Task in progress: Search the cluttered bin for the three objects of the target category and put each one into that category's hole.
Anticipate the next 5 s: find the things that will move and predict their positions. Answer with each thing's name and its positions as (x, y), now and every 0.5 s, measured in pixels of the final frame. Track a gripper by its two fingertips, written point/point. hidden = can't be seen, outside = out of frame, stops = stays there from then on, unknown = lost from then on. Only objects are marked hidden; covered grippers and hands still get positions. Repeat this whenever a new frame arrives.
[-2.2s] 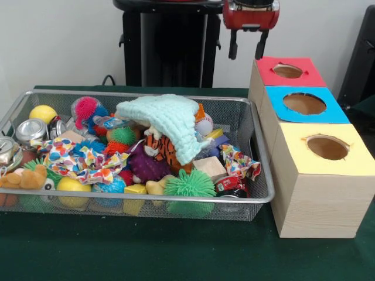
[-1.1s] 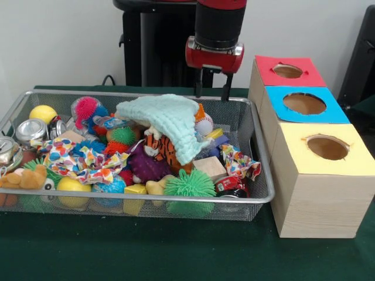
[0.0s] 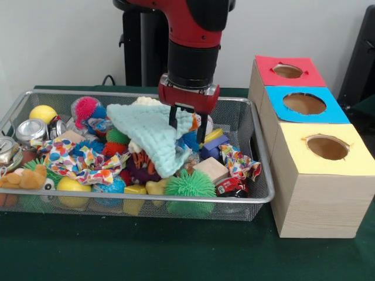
plush tiger toy: (146, 159) hidden hidden hidden hidden hidden hidden (147, 156) (147, 155) (158, 150) (171, 152)
mint green cloth: (152, 133) (144, 139) (146, 137) (147, 137) (148, 138) (149, 139) (151, 139) (162, 133) (164, 132) (171, 127) (190, 110)
cream cloth: (142, 122) (142, 123) (142, 123) (142, 123) (142, 123) (143, 124) (144, 125) (145, 125) (145, 124) (144, 117) (152, 112)
orange toy brick: (185, 125) (184, 125) (184, 125) (185, 124) (185, 124) (185, 124) (185, 124) (188, 123) (188, 123) (188, 121) (166, 127)
gripper: (193, 141)/(173, 136) (187, 144)/(165, 138) (190, 138)/(168, 132) (184, 108)/(164, 101) (162, 109)/(142, 101) (125, 139)/(103, 129) (135, 149)/(114, 140) (152, 141)/(131, 134) (144, 138)/(144, 138) (163, 132)/(163, 132) (195, 105)/(195, 105)

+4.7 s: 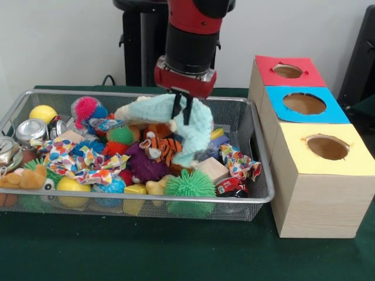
plush tiger toy: (163, 149) (176, 153) stops
mint green cloth: (179, 121) (197, 103) (198, 102) (192, 109) (191, 119) (192, 120) (189, 122) stops
cream cloth: (146, 114) (156, 111) (156, 111) (151, 114) (155, 119) stops
orange toy brick: (167, 128) (165, 126) (164, 124) (163, 127) (163, 131) stops
gripper: (179, 119)/(179, 119) (197, 101)/(197, 101) (203, 104)/(184, 99) (190, 108)/(171, 103) (198, 115)/(177, 111) (210, 118)/(189, 113) (223, 113)/(202, 109) (228, 99)/(206, 95) (218, 106)/(194, 102) (204, 123)/(179, 119) (188, 147)/(164, 143)

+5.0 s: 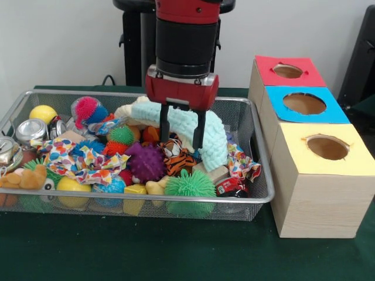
plush tiger toy: (178, 155) (178, 156) (178, 156) (178, 157) (181, 157) (189, 155) (187, 150) (181, 146) (180, 148) (179, 147) (180, 154)
gripper: (189, 147)/(164, 142) (187, 153)/(164, 149) (187, 157)/(165, 154) (186, 164)/(164, 161) (186, 166)/(165, 163) (198, 160)/(177, 159) (199, 154)/(179, 153) (188, 144)/(168, 142) (179, 137)/(159, 134) (179, 139)/(159, 136) (182, 151)/(162, 149)

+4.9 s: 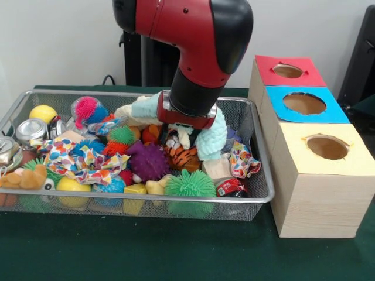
plush tiger toy: (180, 152) (179, 160) (179, 163) (184, 163) (191, 144) (209, 121) (230, 108) (227, 103) (204, 86) (168, 97) (164, 119)
mint green cloth: (187, 122) (186, 125) (186, 126) (187, 129) (194, 124) (203, 122) (220, 141) (225, 147) stops
cream cloth: (152, 118) (153, 120) (153, 121) (154, 120) (156, 116) (165, 110) (174, 106) (173, 106) (165, 101) (156, 111) (149, 117)
orange toy brick: (162, 131) (161, 134) (160, 136) (160, 136) (166, 134) (179, 133) (190, 127) (191, 125) (190, 125) (188, 128) (188, 130)
gripper: (181, 145)/(162, 143) (181, 164)/(161, 162) (177, 163)/(170, 162) (183, 164)/(179, 164) (188, 143)/(183, 142) (201, 114)/(196, 113) (229, 103)/(223, 102) (223, 99)/(218, 98) (209, 79)/(204, 78) (164, 89)/(159, 88) (163, 116)/(158, 115)

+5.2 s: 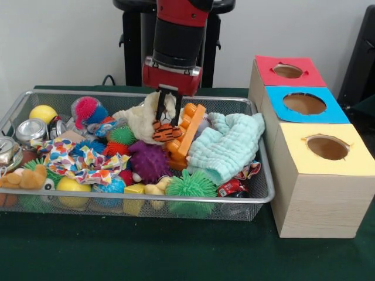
plush tiger toy: (166, 129) (168, 133) (169, 131) (174, 130) (180, 126) (182, 129) stops
cream cloth: (146, 118) (145, 120) (146, 120) (150, 120) (154, 119) stops
gripper: (166, 124)/(161, 123) (167, 129)/(163, 128) (176, 132)/(156, 128) (182, 131)/(162, 127) (190, 120)/(169, 116) (198, 115)/(176, 112) (204, 118)/(182, 114) (205, 119)/(183, 115) (201, 121)/(179, 117) (187, 132)/(164, 126) (176, 135)/(153, 129)

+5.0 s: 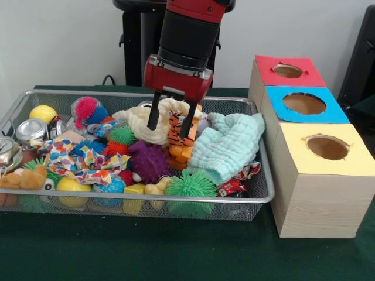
plush tiger toy: (181, 129) (181, 129) (182, 128) (180, 129) (182, 128) (186, 126) (195, 125) (206, 123) (206, 121) (206, 115) (216, 82)
gripper: (176, 135)/(153, 129) (178, 133)/(156, 127) (182, 125)/(161, 120) (176, 127)/(155, 122) (179, 136)/(158, 132) (192, 137)/(171, 134) (201, 133)/(181, 130) (204, 126)/(202, 126) (201, 125)/(201, 125) (202, 119)/(202, 119) (210, 88)/(210, 88)

